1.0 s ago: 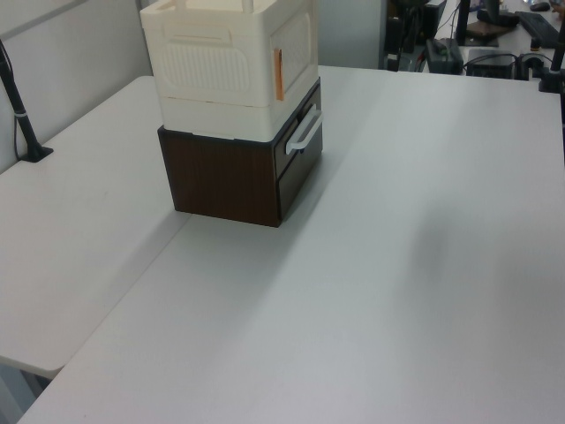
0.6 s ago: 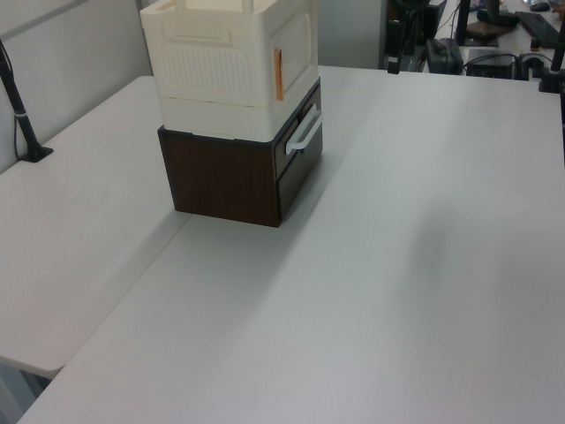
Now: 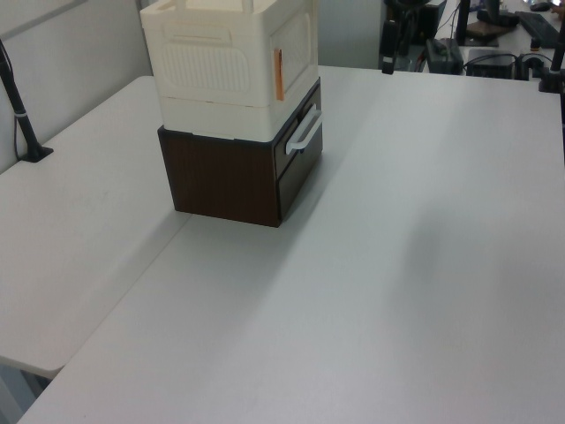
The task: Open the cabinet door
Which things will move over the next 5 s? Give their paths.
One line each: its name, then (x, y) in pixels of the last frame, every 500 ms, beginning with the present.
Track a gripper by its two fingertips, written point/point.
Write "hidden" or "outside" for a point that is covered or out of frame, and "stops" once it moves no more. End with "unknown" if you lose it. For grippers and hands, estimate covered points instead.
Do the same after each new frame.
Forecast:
cream cabinet door with orange handle: (292, 54) (292, 54) (292, 54) (292, 54) (293, 54) (304, 55) (321, 55) (331, 54) (335, 53) (348, 48) (367, 40)
gripper: (400, 59)/(387, 77) (351, 57)/(339, 75) (304, 52)/(291, 69) (281, 62)/(273, 74) (277, 67)/(275, 70) (298, 72)/(295, 76) (357, 63)/(351, 83) (382, 4)/(378, 23) (344, 17)/(340, 33) (337, 51)/(333, 69) (385, 47)/(383, 64)

